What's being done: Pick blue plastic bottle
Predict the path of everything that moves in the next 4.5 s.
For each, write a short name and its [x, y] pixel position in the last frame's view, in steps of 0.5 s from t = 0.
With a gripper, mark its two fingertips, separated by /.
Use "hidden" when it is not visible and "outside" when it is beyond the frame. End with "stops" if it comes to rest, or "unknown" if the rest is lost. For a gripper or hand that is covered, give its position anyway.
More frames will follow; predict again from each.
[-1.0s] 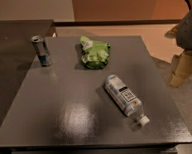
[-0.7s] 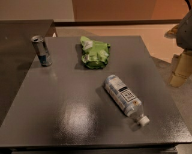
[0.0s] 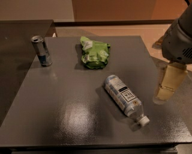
clear plastic bottle with blue label: [125, 98] [125, 98] [125, 98] [125, 98] [125, 98] [125, 98] [125, 96] [125, 93] [121, 88] [117, 76]
robot gripper: [158, 102]/[154, 46] [143, 106]/[146, 56] [128, 111]/[139, 66] [118, 115]/[135, 74] [117, 117]/[136, 80] [118, 117]/[136, 86] [122, 111]/[134, 91] [124, 106]/[132, 92] [121, 101]/[129, 86] [119, 90]/[126, 74]

